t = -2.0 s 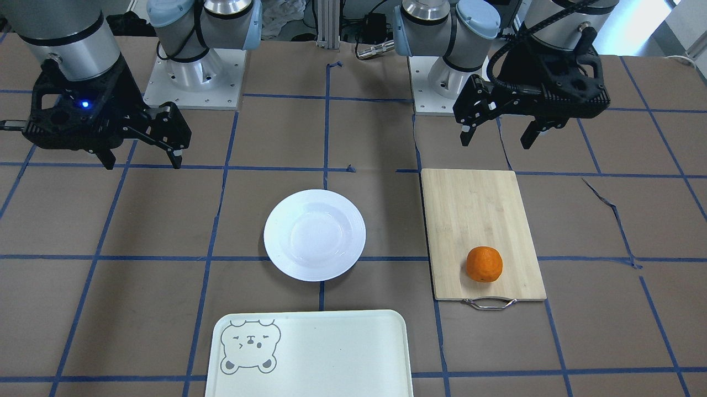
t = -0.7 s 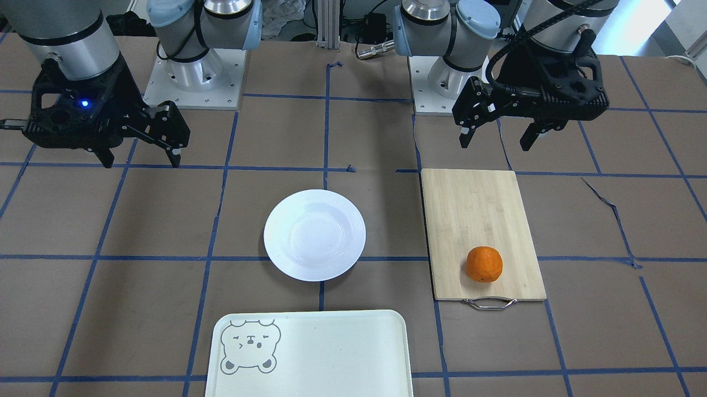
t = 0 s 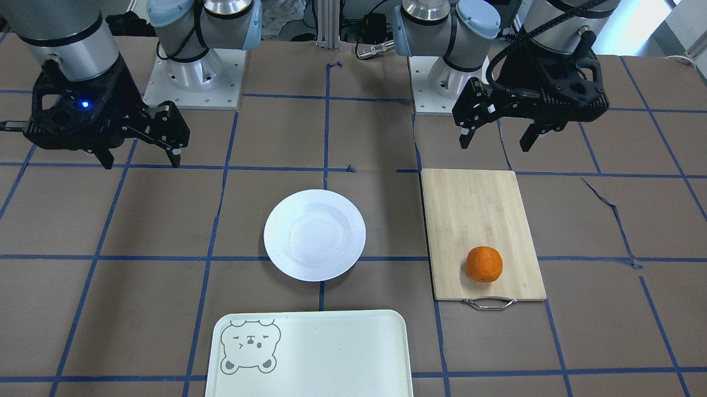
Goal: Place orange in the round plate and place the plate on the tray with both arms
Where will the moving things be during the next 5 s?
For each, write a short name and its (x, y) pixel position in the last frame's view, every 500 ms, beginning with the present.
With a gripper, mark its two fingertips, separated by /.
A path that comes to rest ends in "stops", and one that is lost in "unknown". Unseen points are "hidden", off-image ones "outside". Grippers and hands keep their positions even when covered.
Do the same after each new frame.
orange: (484, 264) (484, 264) (484, 264) (484, 264) (484, 264) (470, 262) (451, 260) (397, 248) (322, 229) (314, 228) (305, 228)
robot's left gripper: (521, 146)/(465, 144) (518, 162)/(465, 162) (518, 194)/(472, 194) (514, 238)/(471, 233) (513, 258)/(471, 252) (505, 266)/(466, 260) (493, 266)/(461, 261) (405, 244)/(375, 240) (334, 223)/(304, 221) (344, 228)/(305, 227) (397, 211)/(352, 215)

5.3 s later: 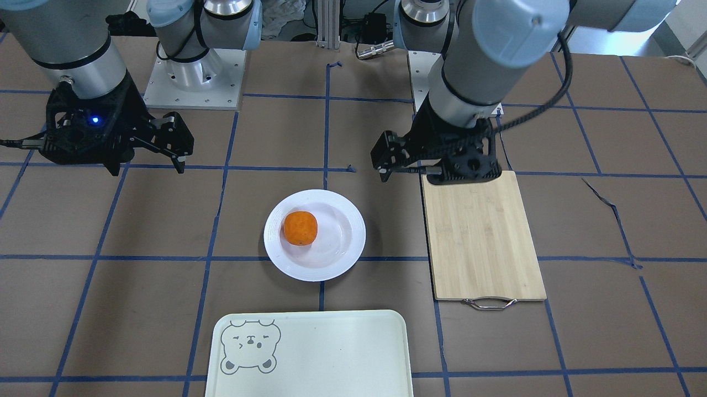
orange: (300, 227) (300, 227) (300, 227) (300, 227) (300, 227) (300, 227) (300, 227) (302, 227) (318, 233) (344, 246) (352, 285)
white round plate: (315, 235) (315, 235) (315, 235) (315, 235) (315, 235) (315, 235) (315, 235) (315, 235) (323, 235) (334, 234) (335, 266)
robot's left gripper: (434, 175)/(384, 178) (463, 149)/(410, 153) (466, 136)/(414, 139) (469, 136)/(417, 139) (476, 143)/(423, 147) stops
robot's right gripper: (180, 169)/(121, 171) (189, 158)/(131, 162) (208, 166)/(155, 172) (211, 175)/(158, 181) (230, 240)/(184, 246) (272, 254)/(234, 260) (288, 257)/(254, 262) (298, 251)/(270, 253) (300, 246)/(291, 246) (309, 238)/(306, 238) (309, 251)/(306, 251)

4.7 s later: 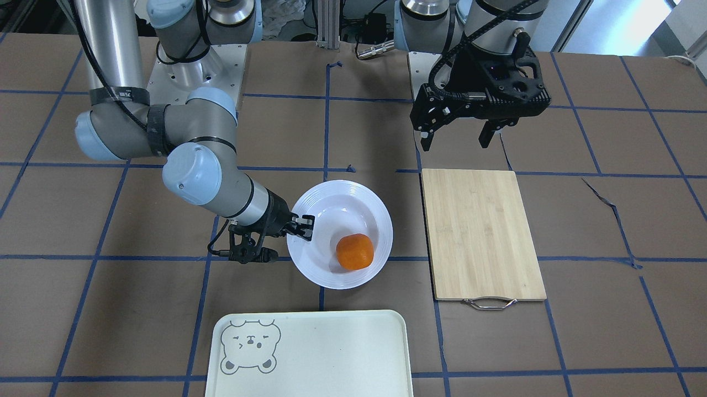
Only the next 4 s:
orange: (355, 251) (350, 310) (345, 368) (341, 383) (341, 384) (335, 382) (324, 377) (314, 372) (306, 368)
white round plate: (339, 234) (332, 290) (325, 346) (320, 366) stops
robot's right gripper: (311, 238)/(308, 237) (301, 271)/(298, 271) (286, 355)/(283, 355) (285, 384)/(281, 383) (284, 381)/(281, 381) (274, 387)/(247, 386) (210, 376)/(162, 374) (176, 260)/(118, 256) (177, 197)/(114, 194)

